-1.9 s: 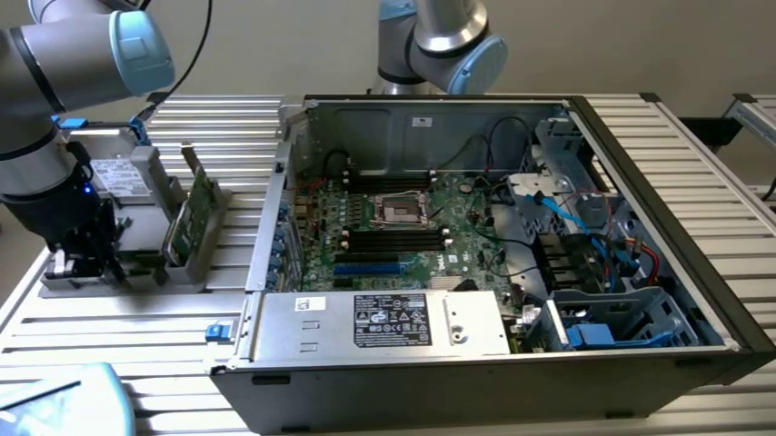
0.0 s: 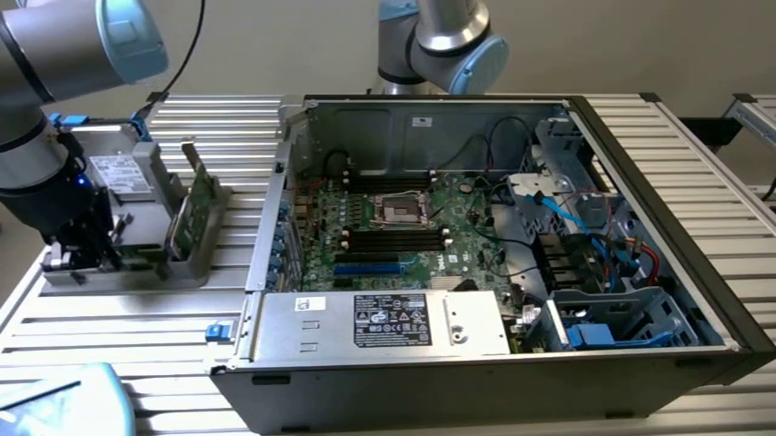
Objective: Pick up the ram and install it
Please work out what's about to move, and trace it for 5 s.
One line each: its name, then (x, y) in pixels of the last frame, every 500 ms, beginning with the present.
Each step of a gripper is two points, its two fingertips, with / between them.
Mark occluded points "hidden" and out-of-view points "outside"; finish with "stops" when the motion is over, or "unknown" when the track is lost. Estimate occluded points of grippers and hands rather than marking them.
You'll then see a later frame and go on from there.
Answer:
green RAM stick: (97, 269) (95, 267) (92, 265) (88, 260) (79, 251) (63, 240) (56, 230) (55, 220) (65, 212) (76, 203) (88, 199)
gripper: (110, 265)/(110, 268) (106, 265)/(105, 267) (103, 262)/(102, 264) (100, 259)/(99, 261) (92, 249)/(91, 251) (83, 237)/(83, 240) (77, 228)/(76, 231) (74, 220)/(73, 223) (81, 210)/(80, 212) (94, 203)/(93, 206) (108, 199)/(107, 201)

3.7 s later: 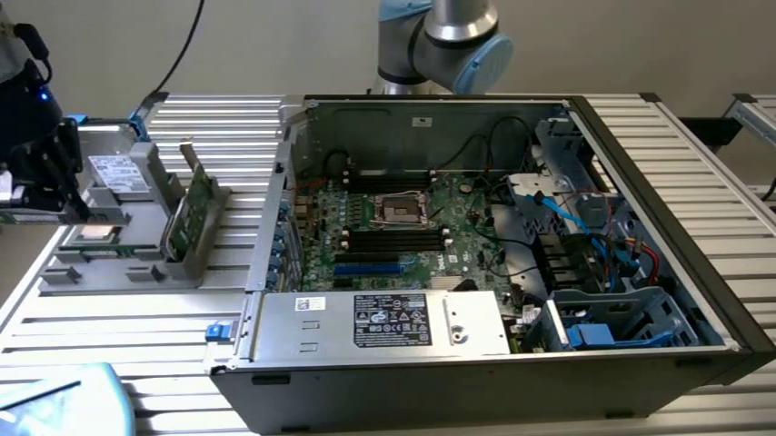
green RAM stick: (58, 217) (70, 208) (81, 202) (93, 197) (107, 194) (118, 191) (134, 187) (146, 184) (158, 181) (170, 178) (184, 175)
gripper: (75, 217)/(74, 219) (86, 206)/(85, 209) (100, 201)/(99, 204) (114, 197)/(113, 200) (126, 193)/(125, 196) (139, 190)/(138, 193) (152, 187)/(151, 190) (165, 184)/(164, 187) (178, 181)/(177, 183) (191, 178)/(190, 180) (204, 174)/(204, 177)

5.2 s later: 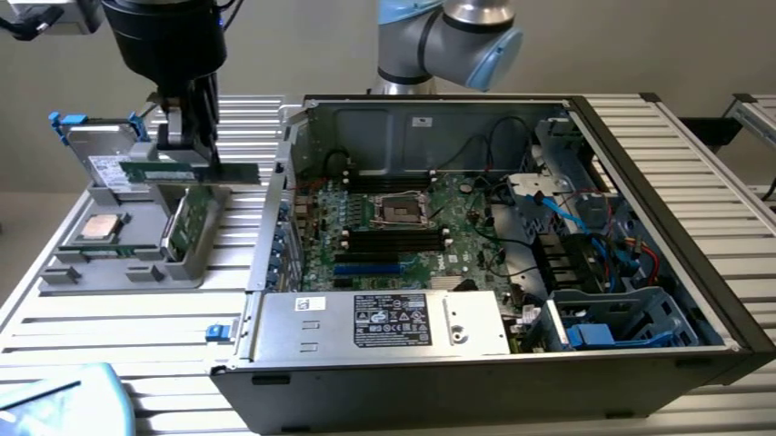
green RAM stick: (190, 173) (204, 170) (221, 168) (247, 167) (271, 166) (294, 166) (316, 165) (338, 165) (360, 164) (381, 163) (400, 161)
gripper: (210, 173)/(209, 175) (224, 169)/(223, 171) (243, 167)/(242, 169) (265, 167)/(265, 169) (287, 166)/(287, 169) (309, 166)/(309, 168) (331, 165)/(331, 168) (353, 165)/(353, 168) (374, 165)/(375, 167) (396, 164)/(397, 167) (414, 162)/(415, 164)

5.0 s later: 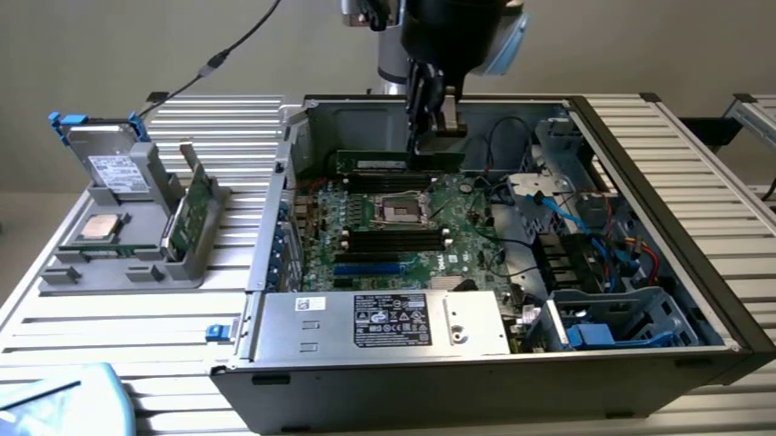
green RAM stick: (400, 161) (410, 156) (410, 153) (413, 154) (417, 154) (416, 155) (413, 157) stops
gripper: (414, 162)/(415, 164) (424, 157)/(424, 159) (424, 152)/(424, 154) (428, 154)/(429, 156) (430, 153)/(431, 155) (429, 154)/(430, 156) (428, 156)/(428, 158) (424, 157)/(425, 158) stops

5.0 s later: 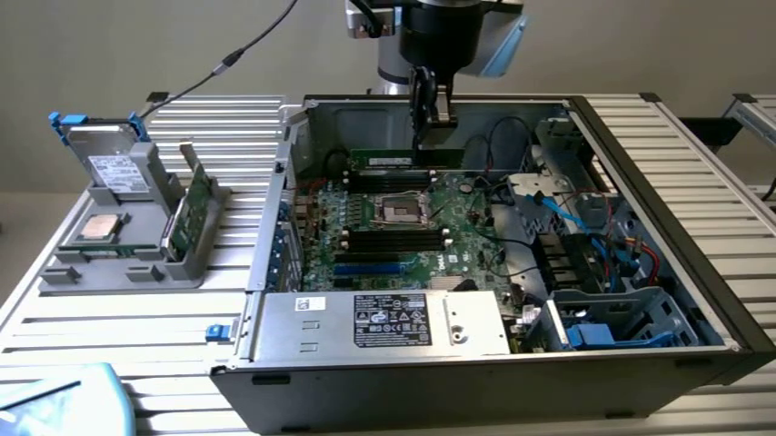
green RAM stick: (407, 159) (407, 159) (406, 162) (403, 167) (400, 172) (398, 177) (396, 183) (396, 188) (396, 194) (396, 200) (396, 206)
gripper: (420, 158)/(421, 160) (420, 158)/(421, 160) (421, 160)/(422, 162) (415, 165)/(415, 167) (410, 171)/(410, 173) (409, 177)/(410, 179) (409, 182)/(409, 184) (408, 187)/(409, 189) (408, 193)/(408, 195) (408, 199)/(408, 201) (408, 205)/(408, 207)

